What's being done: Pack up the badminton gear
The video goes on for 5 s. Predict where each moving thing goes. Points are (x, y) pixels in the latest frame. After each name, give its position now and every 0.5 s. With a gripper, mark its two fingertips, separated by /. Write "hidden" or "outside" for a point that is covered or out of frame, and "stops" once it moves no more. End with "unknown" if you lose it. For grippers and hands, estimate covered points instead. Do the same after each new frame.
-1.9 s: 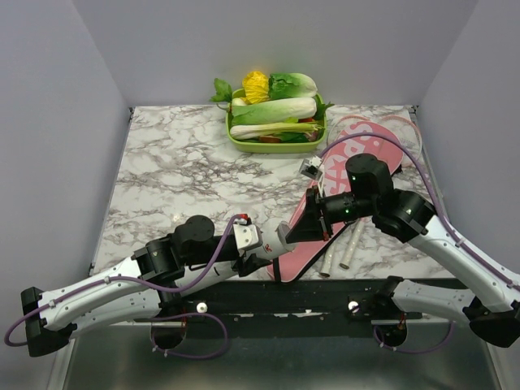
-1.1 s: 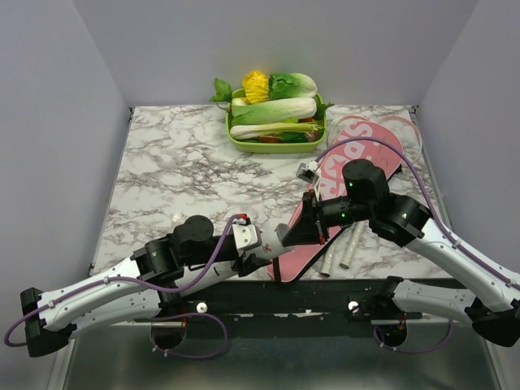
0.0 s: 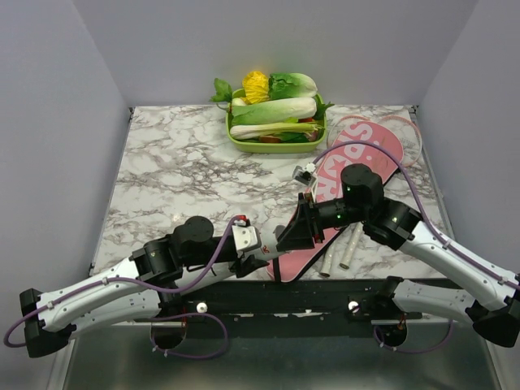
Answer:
white shuttlecock tube: (231, 262) (229, 263) (227, 263) (227, 251) (228, 232) (229, 212) (202, 191) (178, 189) (174, 198) (173, 202) (171, 203)
robot's left gripper: (265, 239)/(270, 263) (262, 239)/(268, 263) (261, 239)/(267, 263) (256, 237)/(263, 261) (255, 238)/(262, 261) (255, 201)/(269, 222) (208, 131)/(229, 142) (184, 142)/(203, 147) (171, 160)/(193, 161) (185, 124)/(211, 129) (214, 186)/(223, 187)
robot's right gripper: (277, 247)/(277, 242) (277, 240)/(279, 235) (277, 237)/(278, 236) (275, 248)/(275, 248) (271, 247)/(271, 247) (318, 221)/(318, 221) (319, 230)/(319, 230) (307, 239)/(307, 239) (304, 245)/(308, 243) (299, 247)/(303, 245) (297, 249)/(299, 248)

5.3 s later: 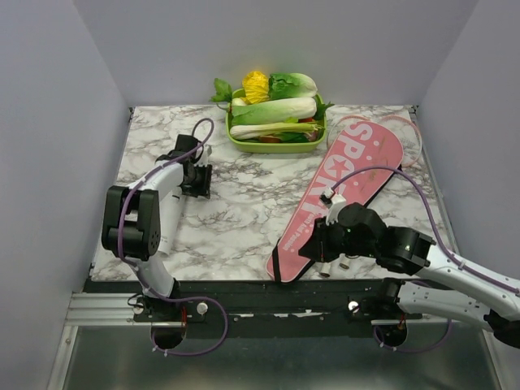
white shuttlecock tube: (170, 202) hidden (128, 195) stops
robot's left gripper: (198, 195)/(209, 196) (178, 181)/(197, 181) (210, 174)/(231, 191) (224, 194)/(242, 209) (225, 202)/(245, 216) (230, 206)/(249, 221) (274, 216)/(293, 236) (307, 228)/(326, 250) (306, 230)/(324, 251) (306, 233)/(323, 254) (310, 239)/(320, 252)
robot's right gripper: (299, 251)/(301, 251) (300, 252)/(306, 250) (315, 230)/(333, 232) (332, 234)/(344, 241) (341, 228)/(351, 237) (352, 214)/(362, 222) (370, 211)/(381, 220) (377, 216)/(388, 226) (374, 219)/(384, 228) stops

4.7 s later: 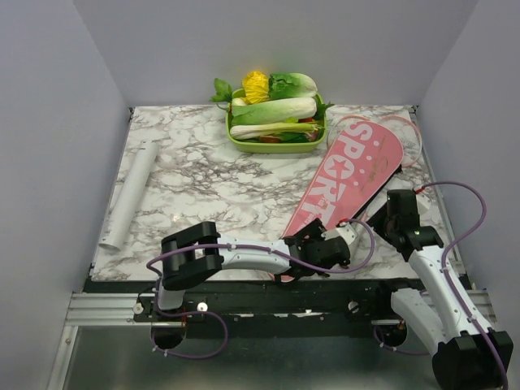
pink racket bag: (336, 197) (335, 196) (334, 196) (334, 196) (333, 195) (332, 191) (333, 185) (333, 178) (332, 175) (330, 172) (329, 171)
robot's left gripper: (306, 236)/(321, 256) (310, 243)/(316, 251) (312, 229)/(318, 236) (304, 226)/(322, 246) (299, 236)/(315, 256) (306, 246)/(306, 246) (311, 240)/(311, 240) (306, 212)/(306, 212) (307, 198)/(307, 198) (302, 192)/(302, 192) (300, 189)/(300, 189)
robot's right gripper: (372, 220)/(382, 229) (372, 220)/(381, 229) (372, 220)/(382, 229) (372, 221)/(382, 230) (372, 221)/(382, 230) (371, 222)/(380, 231) (371, 222)/(379, 229) (372, 221)/(381, 228) (374, 200)/(383, 207) (374, 196)/(382, 202) (373, 192)/(379, 195)

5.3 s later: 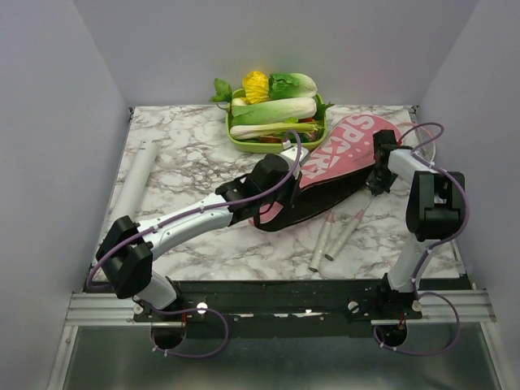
pink racket bag: (328, 171) (330, 170) (336, 157) (341, 151) (343, 152) (343, 154) (344, 157) (341, 160) (334, 163) (331, 166) (328, 169)
pink badminton racket: (379, 191) (383, 197) (369, 225) (349, 252) (346, 276) (352, 286) (356, 281) (354, 278) (350, 275) (350, 278) (351, 282)
robot's left gripper: (300, 190)/(300, 190) (301, 190)/(301, 190) (308, 160)/(308, 160) (309, 149)/(309, 149) (298, 154)/(298, 154) (289, 166)/(289, 166) (286, 164)/(286, 164) (281, 165)/(281, 165) (276, 163)/(276, 163) (275, 164)/(275, 164) (273, 168)/(273, 168)
robot's right gripper: (376, 195)/(376, 195) (380, 198)/(380, 198) (366, 228)/(366, 228) (350, 248)/(350, 248) (342, 271)/(342, 271) (344, 267)/(344, 267) (345, 265)/(345, 265) (345, 263)/(345, 263) (347, 269)/(347, 269) stops

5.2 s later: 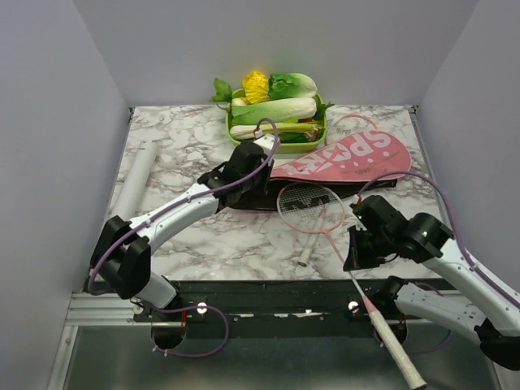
pink racket bag: (327, 170) (318, 184) (315, 195) (318, 200) (314, 202) (315, 200) (317, 200) (317, 200) (317, 199) stops
pink badminton racket: (352, 284) (333, 246) (323, 215) (326, 206) (324, 209) (325, 207) (327, 206) (327, 206) (326, 205) stops
robot's left gripper: (268, 178)/(268, 178) (262, 201)/(262, 201) (275, 229)/(275, 229) (282, 243)/(282, 243) (285, 247)/(285, 247) (292, 242)/(292, 242) (297, 240)/(297, 240) (297, 239)/(297, 239) (284, 241)/(287, 243) (240, 230)/(244, 231) (248, 238)/(250, 238)
robot's right gripper: (346, 267)/(346, 267) (323, 234)/(323, 234) (321, 211)/(321, 211) (324, 203)/(324, 203) (321, 195)/(330, 200) (317, 237)/(324, 240) (299, 263)/(305, 266) (287, 267)/(293, 270) (290, 265)/(292, 266) (287, 262)/(288, 263) (288, 260)/(289, 261)

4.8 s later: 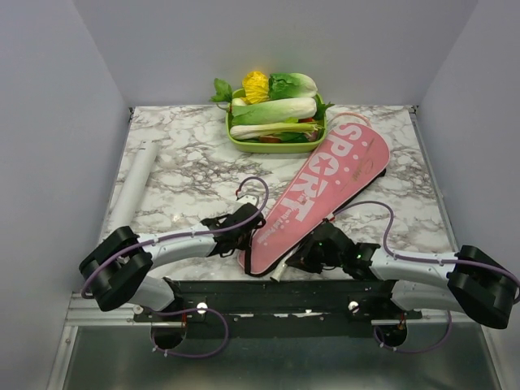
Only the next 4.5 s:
robot's left gripper: (243, 239)/(246, 240) (249, 242)/(249, 242) (253, 248)/(253, 248) (252, 254)/(253, 255) (249, 239)/(250, 239) (278, 236)/(282, 238) (289, 244)/(297, 252) (288, 243)/(296, 251) (289, 244)/(289, 244) (289, 214)/(289, 214)
robot's right gripper: (287, 260)/(289, 262) (284, 258)/(286, 259) (280, 251)/(281, 252) (273, 245)/(276, 247) (301, 236)/(308, 240) (329, 244)/(341, 250) (333, 250)/(345, 256) (329, 253)/(341, 259) (327, 254)/(339, 260) (329, 243)/(342, 249)

